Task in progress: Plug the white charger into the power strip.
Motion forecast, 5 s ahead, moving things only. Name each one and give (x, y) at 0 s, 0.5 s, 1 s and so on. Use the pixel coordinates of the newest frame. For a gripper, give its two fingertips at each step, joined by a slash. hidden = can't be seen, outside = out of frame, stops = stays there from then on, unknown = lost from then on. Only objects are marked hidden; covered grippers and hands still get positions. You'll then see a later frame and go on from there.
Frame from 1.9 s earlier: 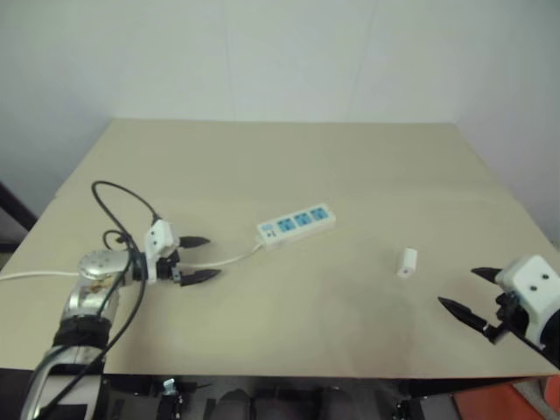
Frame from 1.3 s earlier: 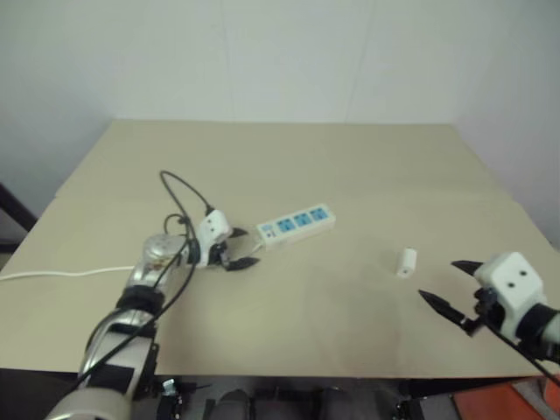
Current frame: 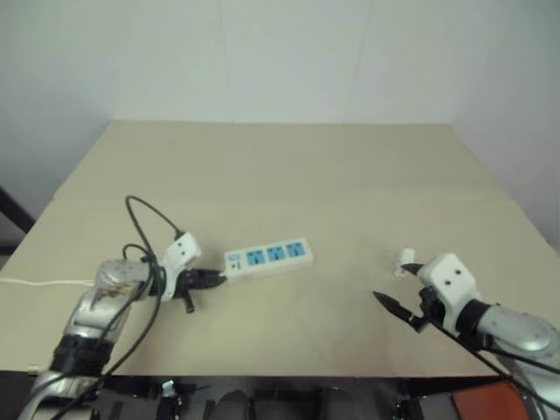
left gripper: (222, 272)/(227, 278) (219, 243)/(228, 272) (231, 238)/(239, 270) (238, 249)/(245, 278) (241, 249)/(250, 277) (243, 250)/(254, 277) stops
right gripper: (373, 291)/(400, 266) (372, 289)/(399, 264) (375, 292)/(402, 267) (379, 295)/(408, 269) (379, 294)/(407, 268) (388, 286)/(411, 263) (389, 267)/(416, 290) (384, 276)/(419, 289) (380, 272)/(419, 281) (377, 264)/(417, 275) (386, 265)/(411, 272)

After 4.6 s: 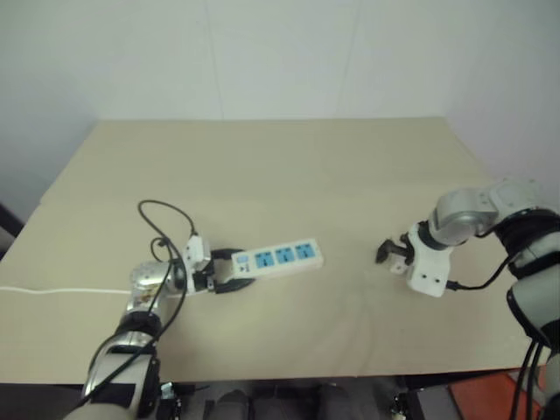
white power strip with blue sockets: (277, 260) (277, 260) (286, 268) (298, 277) (305, 283) (305, 282) (304, 282) (302, 282) stops
white charger: (403, 262) (400, 259) (383, 243) (340, 235) (298, 245) (294, 253) (290, 261) (286, 264) stops
left gripper: (246, 251)/(255, 279) (246, 251)/(255, 280) (255, 255)/(263, 286) (267, 260)/(272, 292) (273, 263)/(276, 296) (272, 263)/(276, 296) (272, 263)/(276, 296) (269, 263)/(275, 296) (267, 263)/(272, 295) stops
right gripper: (376, 262)/(417, 274) (388, 265)/(410, 271) (369, 239)/(375, 252) (329, 223)/(328, 237) (290, 229)/(287, 242) (285, 238)/(283, 251) (280, 247)/(278, 261) (276, 251)/(275, 265) (274, 252)/(273, 266) (273, 251)/(271, 269) (285, 248)/(283, 277)

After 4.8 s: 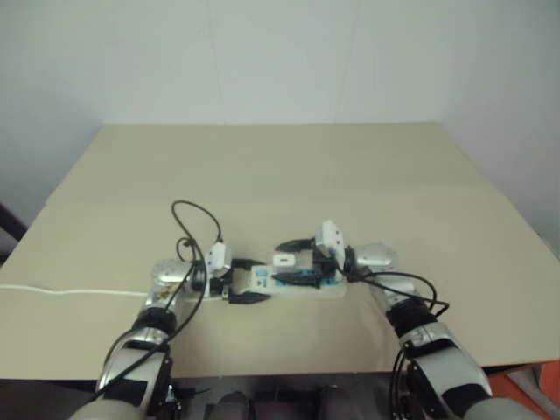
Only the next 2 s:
left gripper: (267, 264)/(272, 296) (263, 258)/(262, 295) (244, 258)/(241, 297) (219, 264)/(219, 302) (221, 262)/(220, 300)
right gripper: (274, 249)/(271, 276) (302, 246)/(300, 279) (349, 248)/(345, 286) (395, 259)/(387, 298) (394, 266)/(385, 305)

